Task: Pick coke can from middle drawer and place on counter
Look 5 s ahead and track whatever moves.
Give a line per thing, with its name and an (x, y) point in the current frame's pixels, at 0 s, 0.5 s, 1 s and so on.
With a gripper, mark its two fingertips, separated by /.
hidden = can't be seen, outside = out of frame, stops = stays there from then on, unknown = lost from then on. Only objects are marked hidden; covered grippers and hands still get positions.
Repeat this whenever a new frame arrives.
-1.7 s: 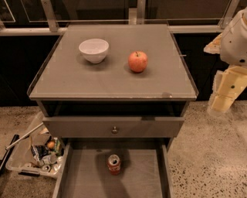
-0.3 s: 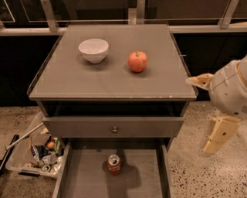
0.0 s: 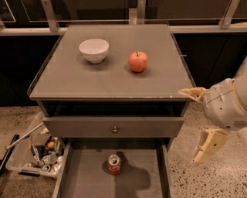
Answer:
robot gripper with yellowish fingers: (179, 92)/(196, 164) (172, 98)/(188, 169) (157, 110)/(168, 179) (144, 122)/(148, 187) (140, 127)/(141, 185) (139, 132)/(139, 186) (138, 137)/(136, 187) (137, 141)/(133, 188) (133, 145)/(128, 189) (129, 148)/(122, 189) (125, 148)/(116, 188)

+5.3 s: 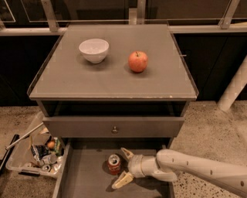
red coke can: (114, 165) (114, 165) (114, 165) (113, 167) (115, 166) (117, 165) (120, 160) (122, 143) (122, 133) (124, 124) (130, 113)
robot gripper with yellowish fingers: (122, 148)/(113, 187) (119, 150)/(111, 184) (116, 155)/(110, 175) (115, 157)/(110, 174) (116, 155)/(112, 172) (118, 154)/(114, 173) (120, 148)/(118, 169) (123, 130)/(120, 153) (123, 119)/(120, 143) (126, 110)/(122, 135) (132, 98)/(128, 123)

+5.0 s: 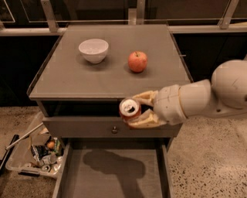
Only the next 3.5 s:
red coke can: (130, 113) (142, 84) (149, 58) (155, 57) (161, 55) (164, 57) (159, 65) (159, 65)
robot gripper with yellowish fingers: (132, 98)/(128, 123) (146, 68)/(139, 95) (156, 43)/(146, 67) (161, 43)/(152, 64) (166, 43)/(157, 60) (168, 46)/(159, 60) (163, 54)/(154, 67) (163, 54)/(154, 67)

